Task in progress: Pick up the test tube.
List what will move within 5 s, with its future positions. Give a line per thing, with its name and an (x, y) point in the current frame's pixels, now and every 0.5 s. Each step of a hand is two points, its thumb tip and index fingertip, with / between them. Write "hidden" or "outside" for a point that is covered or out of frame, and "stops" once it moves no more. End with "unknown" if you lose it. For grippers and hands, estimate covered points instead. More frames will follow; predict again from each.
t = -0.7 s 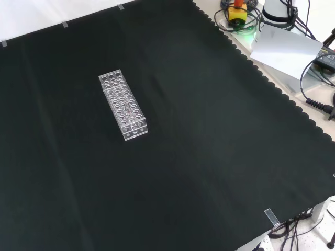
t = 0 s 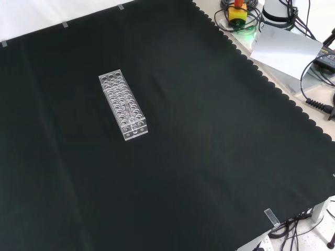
white five-fingered robot hand: outside outside outside (153, 30)/(106, 18) (146, 58)/(100, 54) (141, 75)/(99, 74) (136, 92)/(97, 94) (137, 101)/(101, 104) (140, 106)/(111, 109) (139, 108)/(118, 111) (138, 110)/(119, 113)

